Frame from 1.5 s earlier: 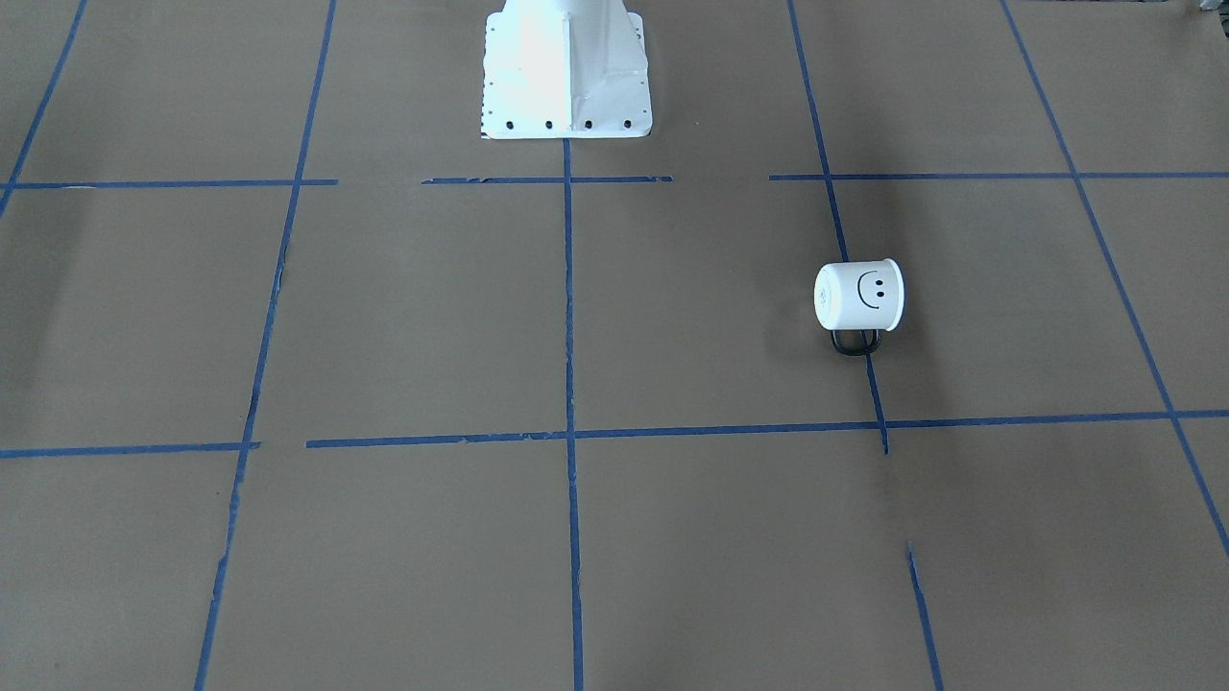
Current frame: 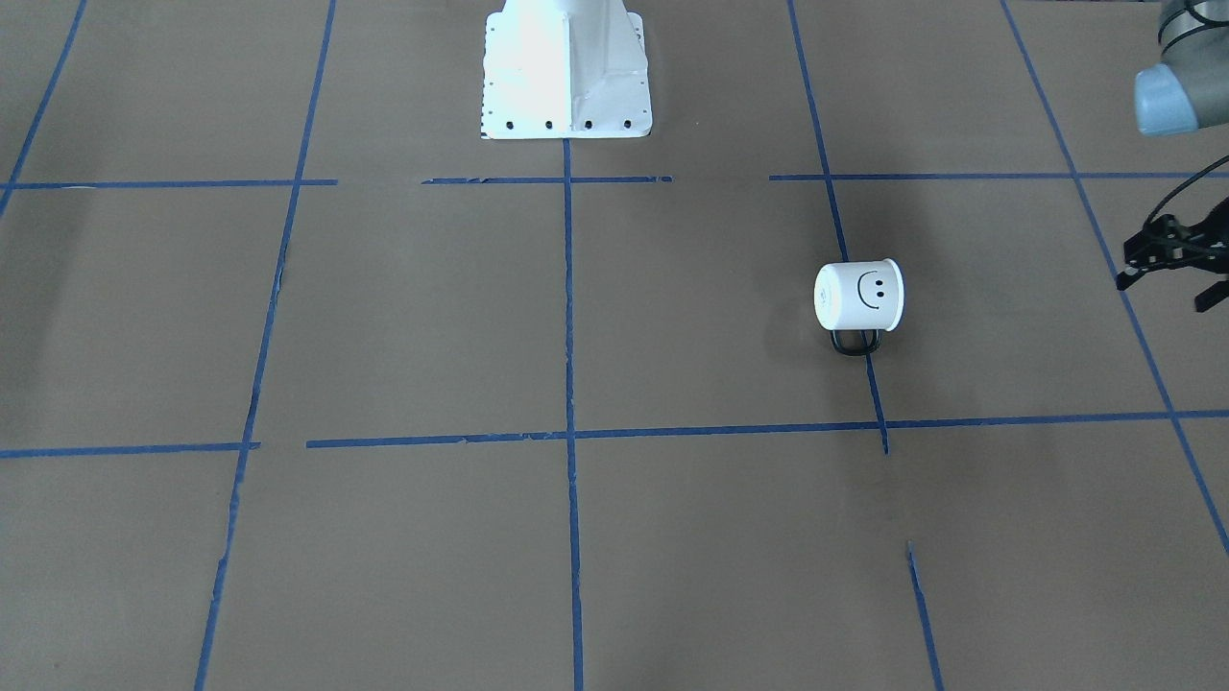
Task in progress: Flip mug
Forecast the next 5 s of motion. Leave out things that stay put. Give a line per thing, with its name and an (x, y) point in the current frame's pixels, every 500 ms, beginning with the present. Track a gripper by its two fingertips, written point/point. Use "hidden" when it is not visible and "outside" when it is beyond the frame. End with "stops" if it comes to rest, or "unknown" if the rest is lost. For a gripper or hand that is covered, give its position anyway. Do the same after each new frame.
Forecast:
white smiley mug with black handle: (858, 301) (858, 301) (858, 301) (858, 301) (858, 301) (841, 300) (823, 299) (803, 298) (779, 299) (709, 297) (630, 294)
robot's left gripper: (1137, 310)/(1069, 292) (1022, 294)/(974, 273) (965, 292)/(928, 271) (933, 297)/(902, 273) (902, 297)/(871, 271) (864, 293)/(847, 279) (818, 282)/(817, 281) (787, 283)/(786, 282) (733, 296)/(730, 296) (654, 308)/(651, 309) (600, 299)/(597, 300)

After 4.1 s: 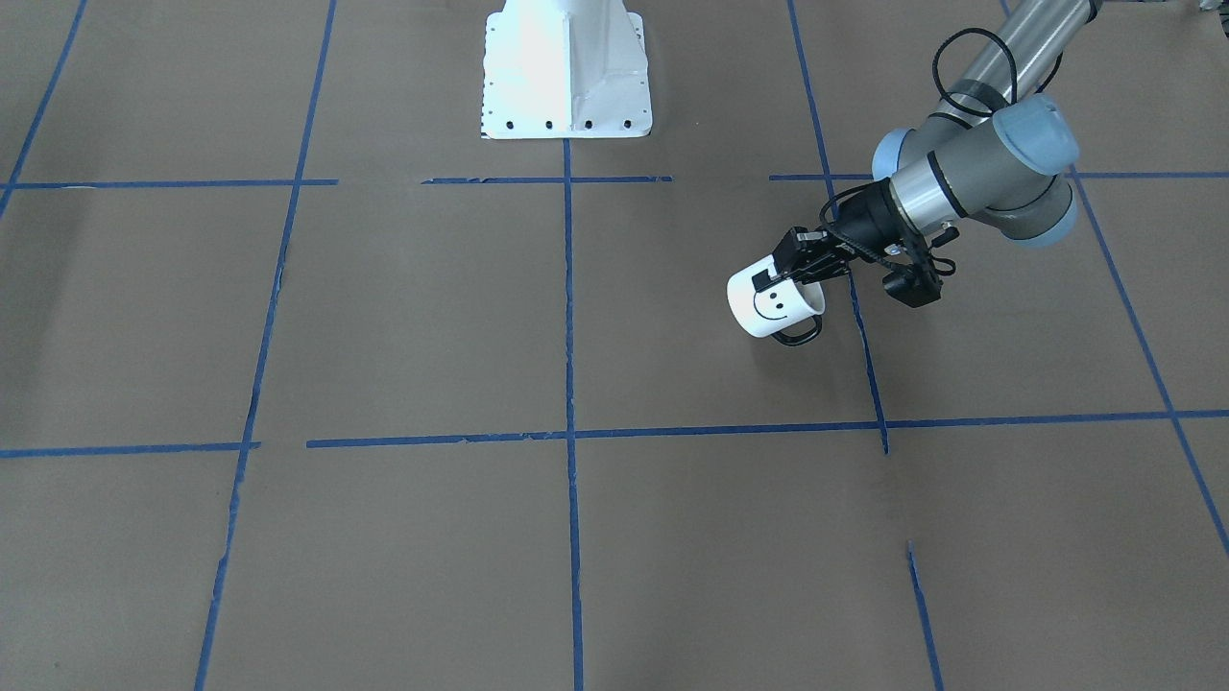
white smiley mug with black handle: (776, 299) (697, 296) (624, 292) (602, 276) (580, 260) stops
robot's left gripper: (720, 298)/(718, 298) (645, 310)/(642, 310) (593, 292)/(589, 293) (561, 268)/(558, 269) (558, 269)/(551, 271) (598, 241)/(539, 255) (695, 235)/(621, 224) (941, 299)/(868, 281) outside/(1158, 302) outside outside

